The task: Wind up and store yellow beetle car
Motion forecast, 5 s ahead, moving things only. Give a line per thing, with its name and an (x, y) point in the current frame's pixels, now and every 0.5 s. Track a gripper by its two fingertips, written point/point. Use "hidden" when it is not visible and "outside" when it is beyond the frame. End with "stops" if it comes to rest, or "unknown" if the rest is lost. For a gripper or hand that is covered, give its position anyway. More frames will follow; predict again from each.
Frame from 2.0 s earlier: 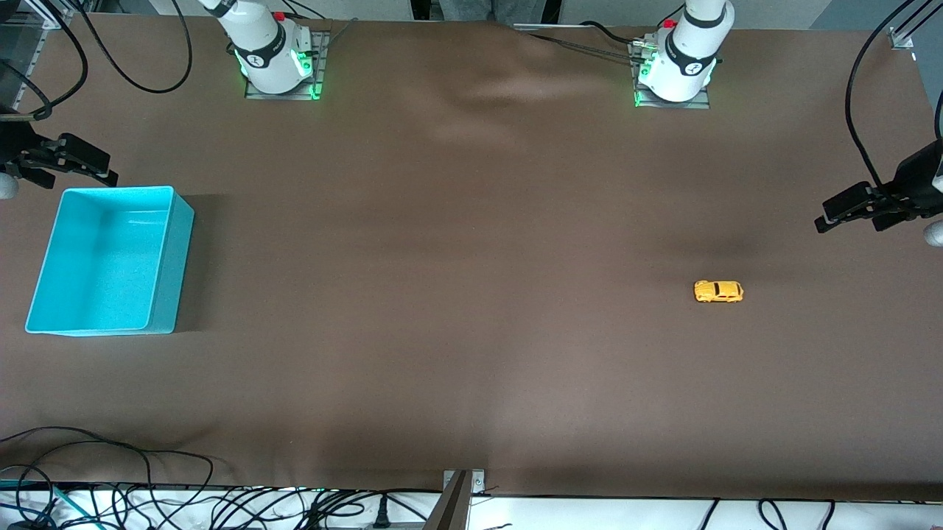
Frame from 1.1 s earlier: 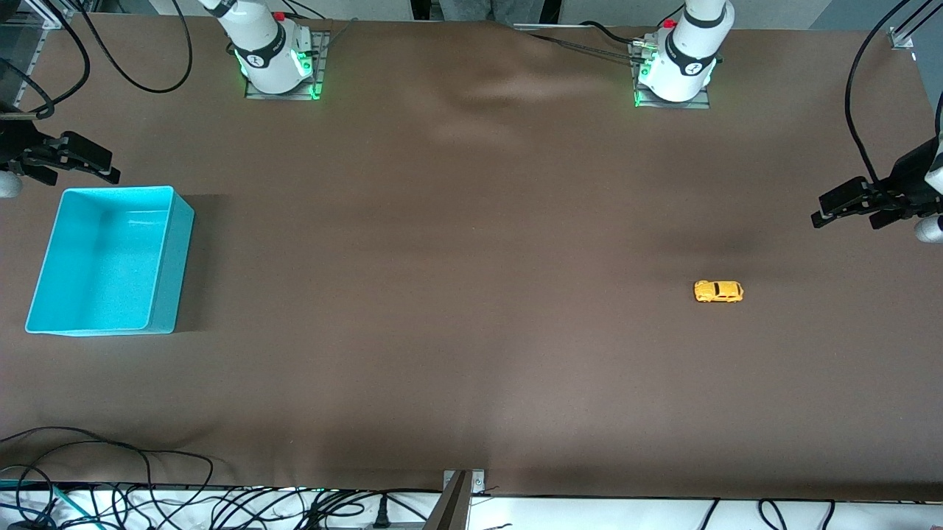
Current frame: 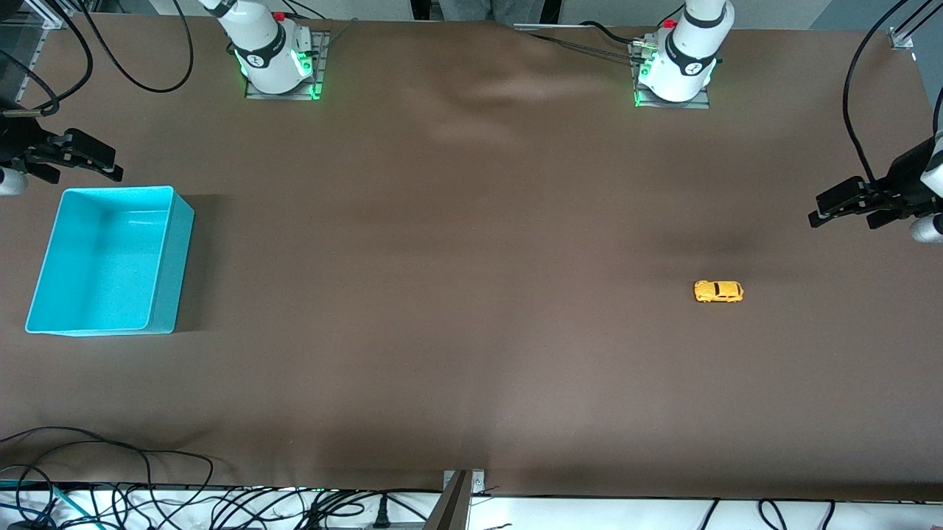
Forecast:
robot's left gripper: (813, 222)/(867, 223) (811, 221)/(865, 223) (810, 221)/(863, 223) (812, 222)/(866, 223) (811, 219)/(868, 218) (806, 226)/(857, 211) (812, 244)/(844, 208) (802, 264)/(815, 219) (775, 275)/(778, 232) (756, 283)/(753, 242) (739, 295)/(735, 257)

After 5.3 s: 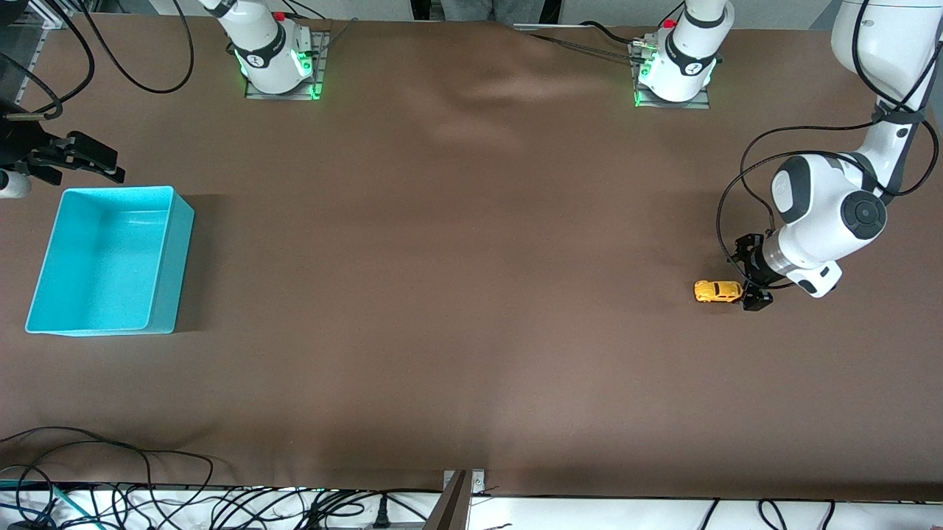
yellow beetle toy car: (719, 292) (719, 292) (719, 292) (719, 292) (719, 292) (719, 292) (719, 291) (712, 292) (700, 294) (685, 292) (699, 292)
robot's left gripper: (735, 301)/(731, 263) (737, 304)/(732, 266) (745, 306)/(740, 268) (754, 309)/(748, 271) (734, 306)/(731, 269) (730, 305)/(727, 268) (724, 300)/(722, 274) (721, 298)/(720, 282) (705, 302)/(702, 285) (689, 298)/(686, 281) (702, 299)/(700, 282)

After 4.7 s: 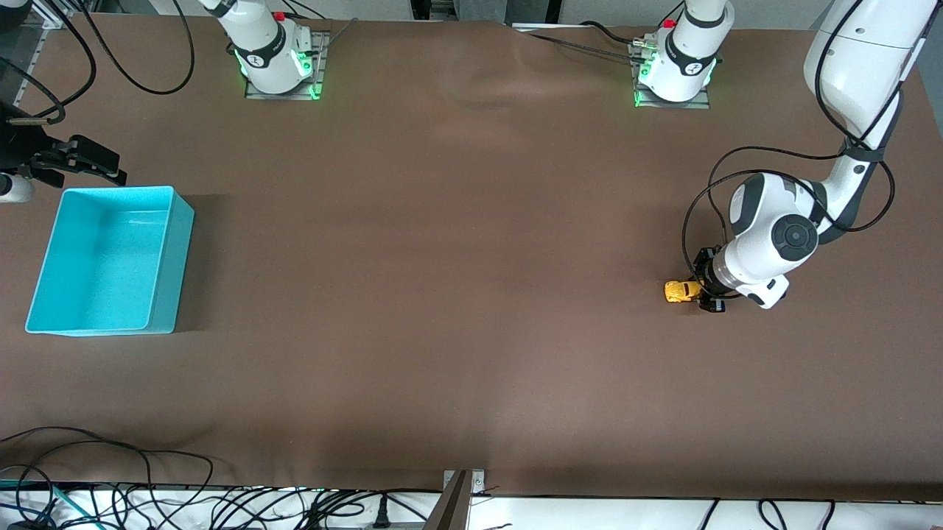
yellow beetle toy car: (688, 292) (708, 292) (729, 292) (748, 293) (758, 295) (760, 296) (760, 296) (760, 296) (753, 295) (682, 290) (531, 279)
robot's left gripper: (694, 299)/(691, 282) (714, 300)/(712, 283) (738, 301)/(736, 284) (756, 302)/(754, 285) (768, 303)/(765, 286) (768, 303)/(765, 286) (768, 303)/(765, 287) (768, 303)/(766, 287) (770, 307)/(768, 287) (785, 322)/(779, 284) (785, 322)/(778, 284)

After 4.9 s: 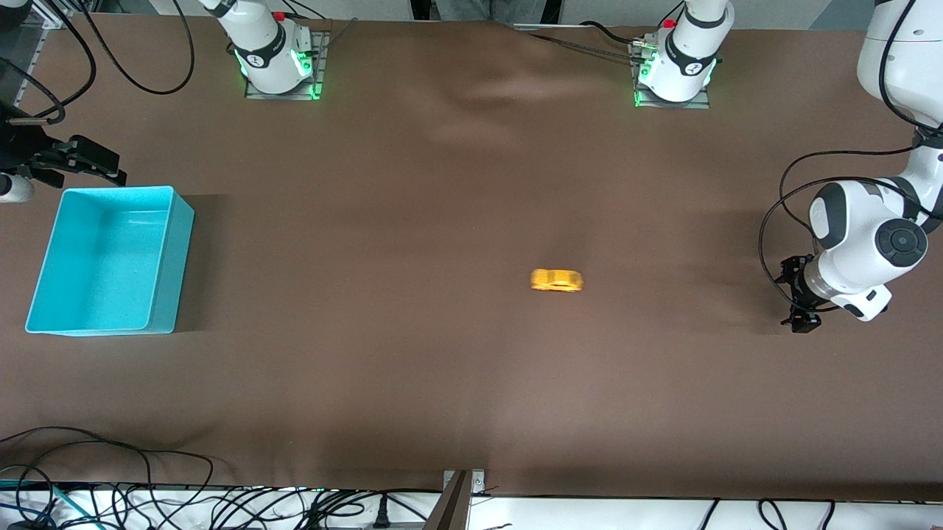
yellow beetle toy car: (557, 280) (396, 276) (235, 272) (209, 272) (211, 272) (211, 272) (211, 272) (211, 272) (211, 272) (211, 266) (212, 253)
robot's left gripper: (785, 322)/(778, 284) (785, 323)/(779, 284) (819, 329)/(811, 288) (845, 335)/(844, 290) (843, 324)/(867, 284) (840, 300)/(883, 272) (837, 274)/(889, 260) (839, 236)/(897, 229) (825, 226)/(886, 221) (836, 227)/(897, 220) (836, 226)/(897, 220)
robot's right gripper: (64, 180)/(121, 179) (64, 181)/(121, 179) (65, 181)/(122, 180) (68, 184)/(124, 181) (81, 195)/(136, 191) (141, 227)/(189, 209) (146, 246)/(179, 212) (173, 277)/(191, 239) (191, 289)/(203, 253) (205, 283)/(215, 250) (210, 273)/(214, 256)

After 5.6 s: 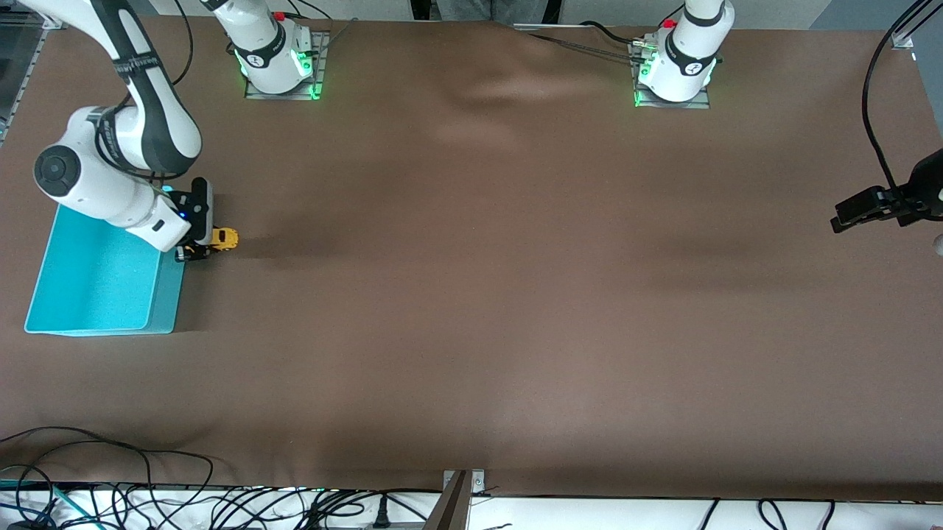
yellow beetle toy car: (214, 239) (169, 214) (115, 201) (97, 213) (104, 233) (112, 238) (119, 236) stops
robot's right gripper: (211, 250)/(212, 231) (166, 223)/(162, 204) (116, 204)/(107, 187) (99, 219)/(87, 205) (106, 237)/(94, 224) (120, 242)/(109, 230) (124, 237)/(113, 224) (121, 242)/(101, 218) (106, 239)/(87, 209) (99, 239)/(86, 200) (118, 248)/(119, 202)

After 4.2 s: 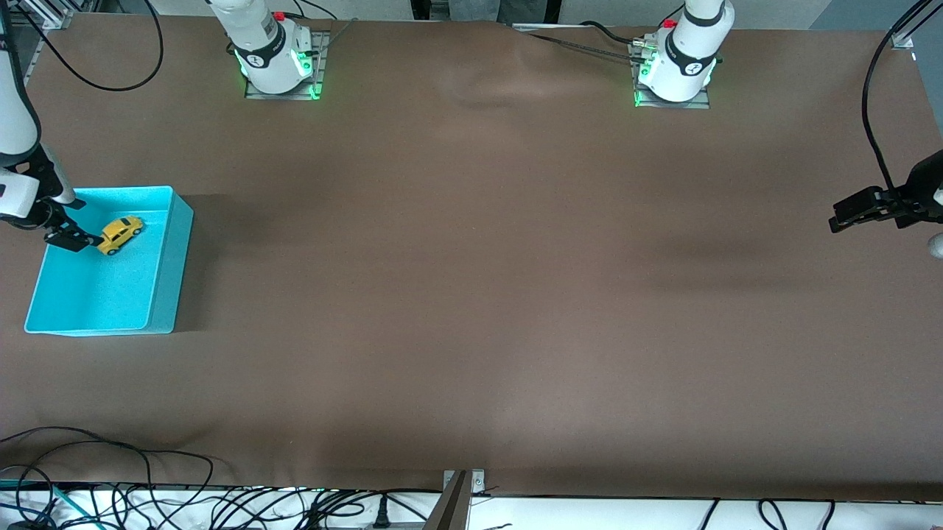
robot's left gripper: (834, 226)/(894, 222) (835, 226)/(895, 221) (838, 226)/(899, 221) (839, 226)/(899, 221) (839, 226)/(899, 221) (839, 226)/(899, 221) (838, 226)/(898, 221) (837, 225)/(897, 221) (825, 225)/(884, 221) (819, 223)/(877, 222) (819, 223)/(875, 222)
robot's right gripper: (99, 239)/(82, 205) (109, 243)/(100, 201) (120, 251)/(135, 204) (122, 255)/(162, 214) (120, 241)/(173, 218) (98, 212)/(155, 202) (97, 194)/(154, 189) (96, 186)/(153, 180) stops

